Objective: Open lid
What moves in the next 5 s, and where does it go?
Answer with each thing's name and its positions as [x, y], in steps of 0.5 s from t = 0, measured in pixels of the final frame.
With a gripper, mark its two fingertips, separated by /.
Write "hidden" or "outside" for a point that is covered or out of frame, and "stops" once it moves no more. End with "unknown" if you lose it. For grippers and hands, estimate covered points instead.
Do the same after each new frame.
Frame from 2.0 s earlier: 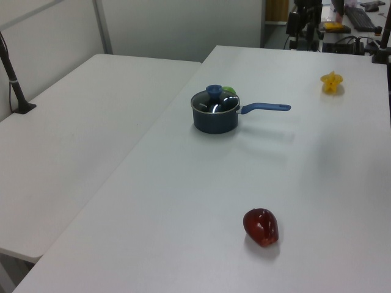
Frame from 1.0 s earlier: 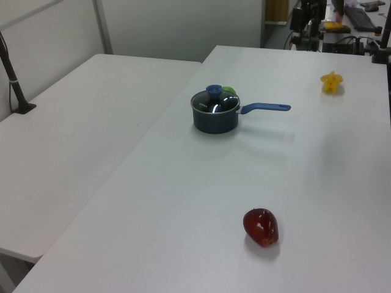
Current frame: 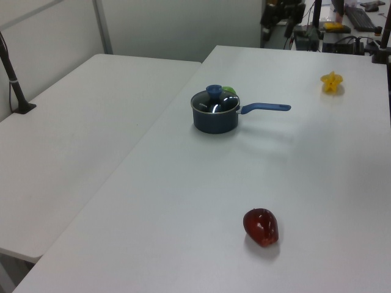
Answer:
gripper: [286, 38]/[266, 41] [257, 63]/[233, 63] [239, 71]/[215, 71] [226, 78]/[203, 78] [222, 90]/[198, 92] [221, 91]/[199, 93] [230, 87]/[207, 91] [230, 86]/[206, 88] [229, 86]/[206, 89] [226, 89]/[203, 91] [224, 89]/[205, 92]

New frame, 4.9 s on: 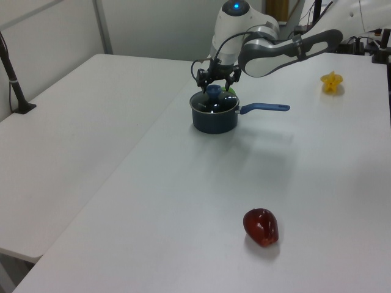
glass pot lid with blue knob: [214, 101] [215, 100] [216, 85] [226, 89] [234, 108] [241, 128] [245, 138] [250, 146] [253, 153] [254, 159] [254, 159]
gripper: [225, 89]/[204, 91] [221, 90]/[206, 92] [224, 72]/[208, 73] [232, 76]/[216, 78] [241, 99]/[225, 103] [248, 119]/[232, 125] [253, 129]/[238, 136] [255, 133]/[241, 140] [258, 139]/[244, 147] [259, 143]/[244, 152] [263, 126]/[243, 138]

